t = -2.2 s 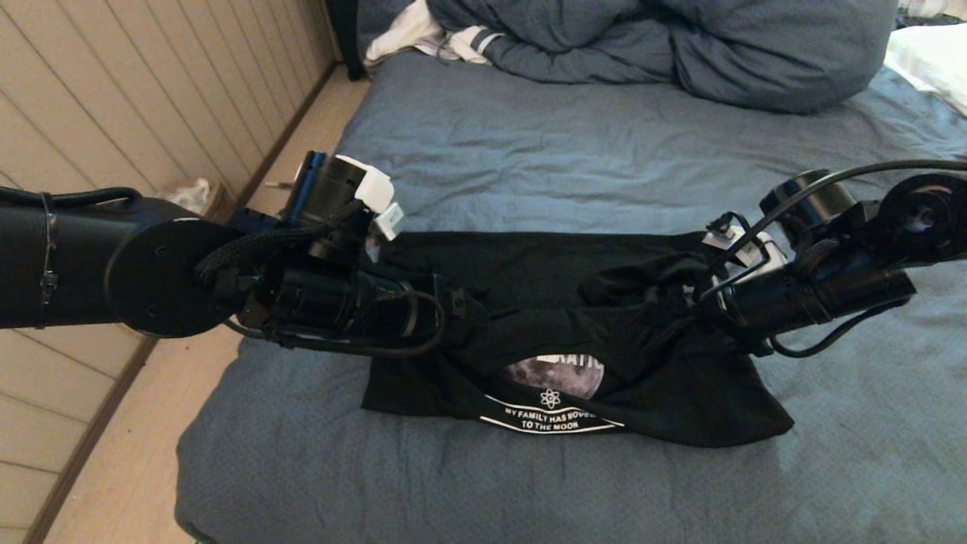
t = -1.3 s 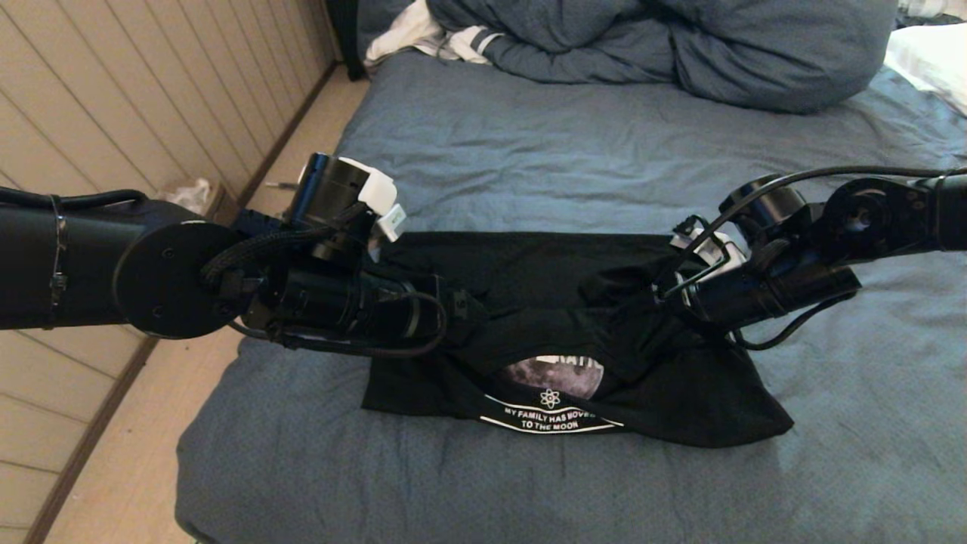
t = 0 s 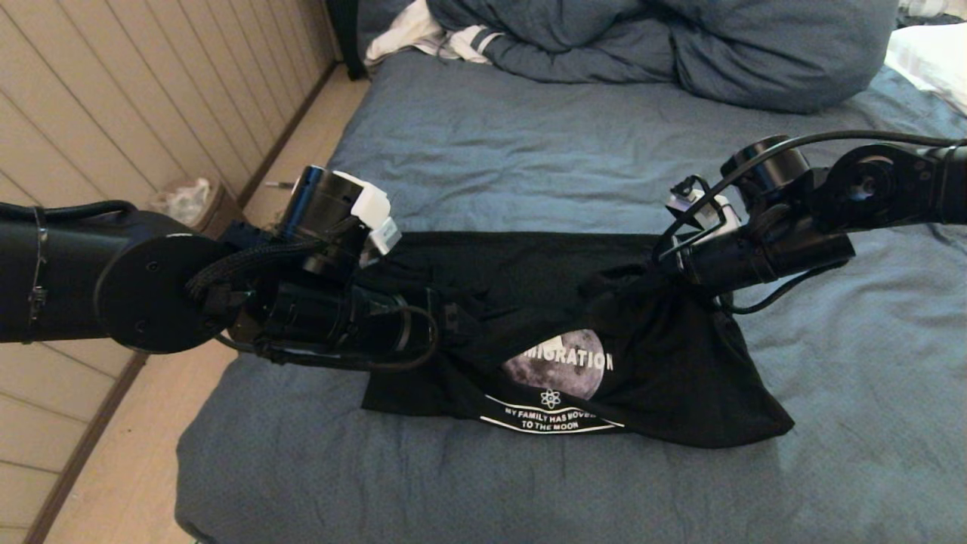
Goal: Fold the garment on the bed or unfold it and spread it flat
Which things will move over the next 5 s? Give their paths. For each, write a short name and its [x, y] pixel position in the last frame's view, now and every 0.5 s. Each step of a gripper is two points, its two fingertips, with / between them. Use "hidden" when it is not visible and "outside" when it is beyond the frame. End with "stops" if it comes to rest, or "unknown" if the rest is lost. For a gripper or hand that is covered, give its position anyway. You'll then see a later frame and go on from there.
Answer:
robot's left gripper: [404, 344]/[480, 330] [420, 357]/[500, 347] [437, 340]/[509, 324] [432, 349]/[506, 330] [432, 366]/[506, 347] [427, 343]/[497, 322] [420, 315]/[488, 291] [423, 306]/[483, 285] [460, 305]/[461, 305] [457, 288]/[458, 288] [447, 260]/[448, 260]
robot's right gripper: [617, 297]/[618, 298] [603, 281]/[605, 282] [599, 275]/[600, 276] [599, 278]/[600, 279] [602, 276]/[602, 277] [600, 278]/[601, 278] [598, 281]/[599, 282] [596, 284]/[597, 285] [596, 285]/[597, 286] [599, 278]/[600, 279] [602, 251]/[603, 252]

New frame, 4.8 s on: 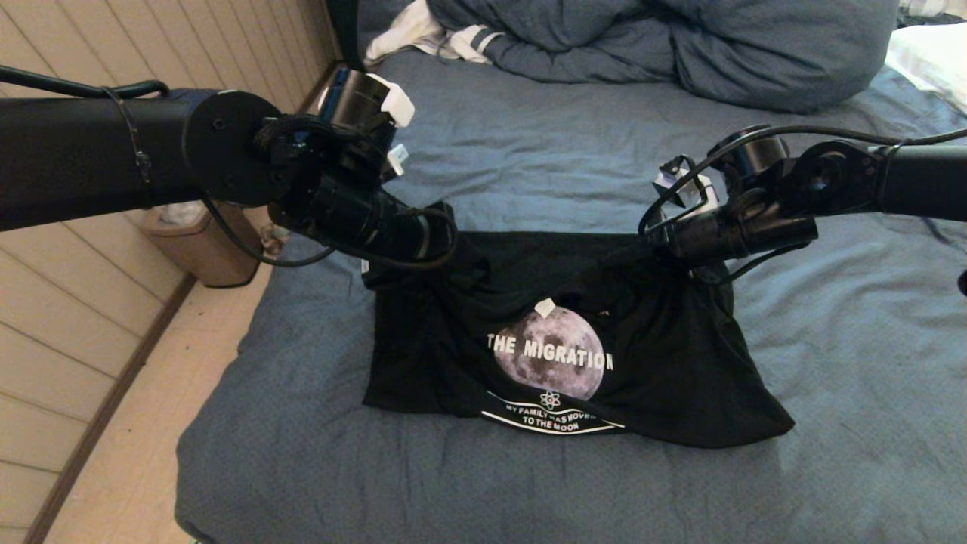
robot's left gripper: [448, 265]/[450, 264] [449, 258]/[450, 258] [452, 212]/[452, 212] [455, 226]/[462, 224] [426, 202]/[465, 191] [388, 168]/[441, 146] [377, 248]/[405, 242] [374, 279]/[375, 279] [375, 288]/[376, 288] [375, 294]/[376, 294] [362, 300]/[389, 294]
robot's right gripper: [602, 265]/[602, 266] [597, 238]/[598, 238] [598, 229]/[599, 229] [597, 226]/[603, 231] [601, 212]/[621, 228] [618, 192]/[641, 213] [659, 222]/[660, 223] [693, 262]/[695, 263] [706, 278]/[708, 279] [721, 290]/[723, 290] [721, 298]/[751, 306]

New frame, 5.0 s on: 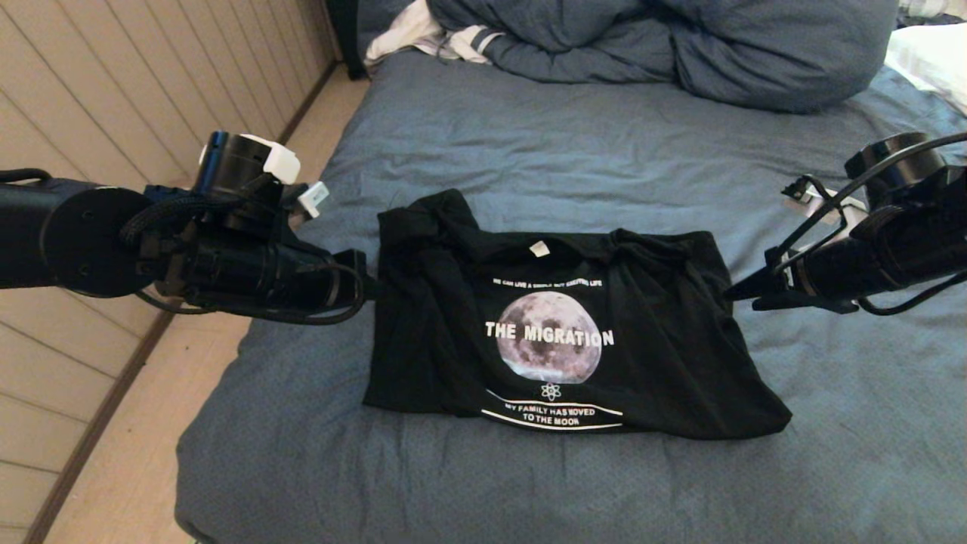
black T-shirt with moon print: [562, 326] [562, 326] [562, 326] [562, 326] [562, 326] [561, 328] [562, 329] [566, 336] [573, 346] [579, 362] [585, 377]
robot's left gripper: [362, 300]/[389, 294] [365, 311]/[414, 302] [363, 325]/[420, 319] [371, 324]/[428, 325] [373, 323]/[421, 328] [400, 337]/[401, 337] [414, 342]/[415, 342] [397, 347]/[398, 347] [391, 356]/[392, 356] [389, 386]/[390, 386] [388, 412]/[389, 413]
robot's right gripper: [721, 298]/[751, 306] [713, 333]/[762, 342] [703, 349]/[759, 360] [691, 360]/[748, 371] [686, 365]/[730, 372] [695, 376]/[697, 376] [703, 379]/[705, 380] [721, 398]/[723, 399] [752, 405]/[754, 406] [774, 421]/[777, 422] [774, 432]/[776, 432]

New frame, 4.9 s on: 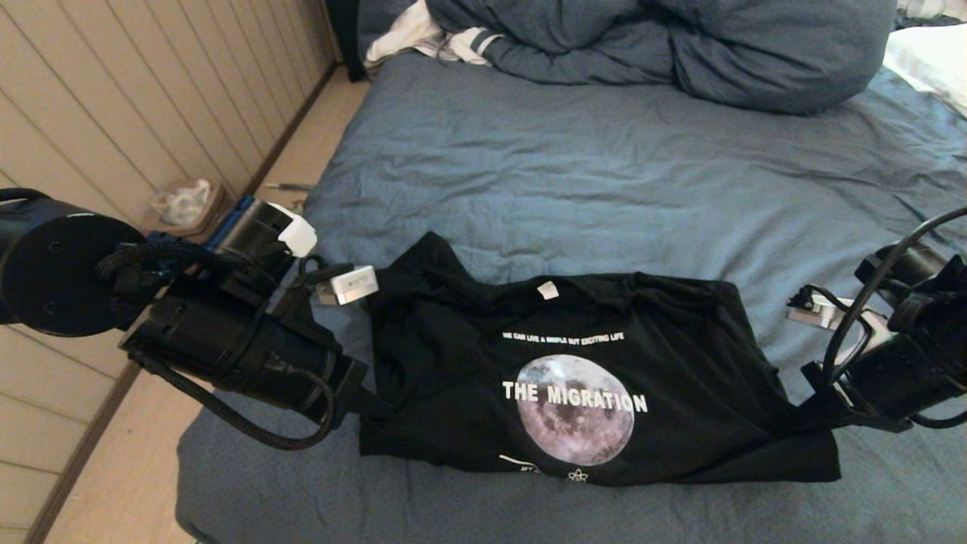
robot's left gripper: [388, 411]/[389, 411] [389, 420]/[390, 421] [378, 423]/[403, 438] [360, 312]/[394, 322] [439, 305]/[440, 305] [485, 343]/[486, 343] [487, 309]/[488, 309] [462, 236]/[463, 236] [443, 214]/[444, 214] [457, 330]/[458, 330] [498, 384]/[499, 384]
robot's right gripper: [774, 433]/[777, 434] [768, 419]/[770, 420] [750, 416]/[781, 421] [753, 356]/[784, 361] [733, 330]/[735, 331] [712, 323]/[714, 323] [706, 323]/[708, 323] [697, 324]/[699, 324] [698, 324]/[699, 324] [673, 345]/[674, 345] [657, 365]/[658, 365]

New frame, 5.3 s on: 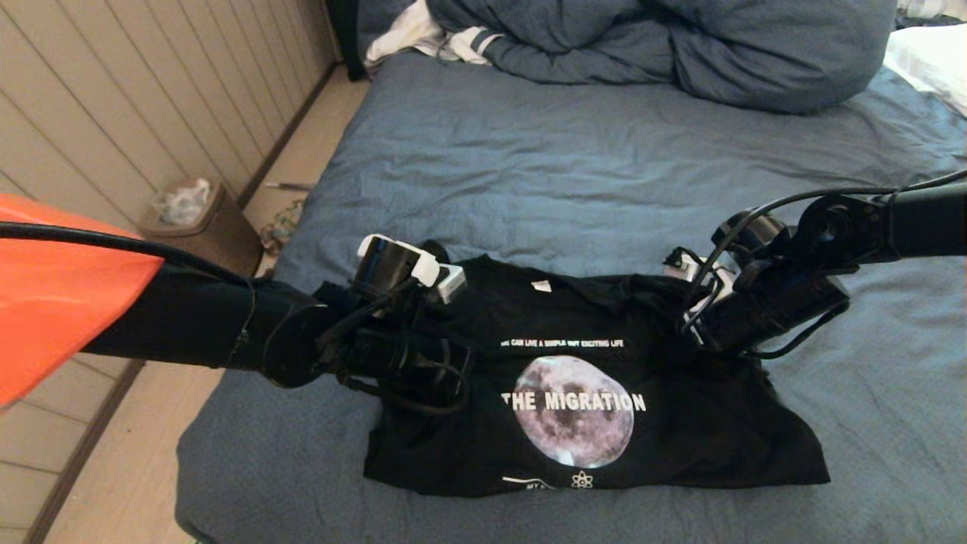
black T-shirt with moon print: [583, 381] [582, 382] [582, 382] [582, 382] [582, 382] [582, 382] [582, 382] [582, 382] [582, 382] [585, 380] [617, 374]
robot's left gripper: [469, 364]/[470, 365] [420, 382]/[420, 383] [394, 392]/[395, 392] [382, 364]/[383, 364] [358, 328]/[359, 328] [342, 323]/[358, 323] [311, 323]/[359, 319] [306, 323]/[364, 319] [292, 328]/[356, 320] [275, 323]/[342, 314] [275, 321]/[343, 312]
robot's right gripper: [652, 366]/[653, 366] [667, 366]/[668, 366] [688, 364]/[689, 364] [709, 353]/[711, 353] [729, 331]/[731, 331] [738, 348]/[755, 352] [731, 357]/[771, 368] [707, 368]/[753, 379] [691, 376]/[713, 380] [702, 364]/[705, 365] [763, 352]/[767, 353]

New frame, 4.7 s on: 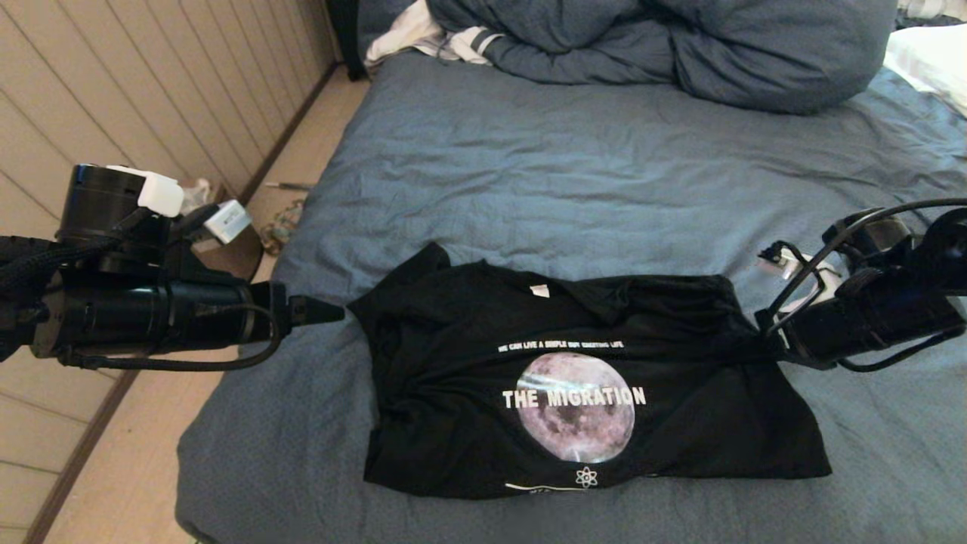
black T-shirt with moon print: [586, 379] [634, 374] [680, 375] [685, 375] [635, 374] [590, 373] [575, 374] stops
robot's left gripper: [275, 323]/[342, 314] [277, 321]/[344, 312] [281, 318]/[349, 310] [282, 323]/[349, 315] [284, 333]/[347, 326] [300, 350]/[356, 343] [310, 360]/[363, 355] [311, 366]/[364, 361] [311, 366]/[364, 361] [312, 353]/[365, 345] [312, 356]/[365, 347]
robot's right gripper: [719, 360]/[723, 360] [780, 352]/[784, 353] [856, 342]/[860, 343] [814, 323]/[818, 325] [652, 308]/[655, 309] [523, 337]/[527, 336] [503, 376]/[508, 374] [487, 381]/[527, 359] [495, 332]/[553, 308] [588, 268]/[615, 266] [610, 301]/[612, 300]

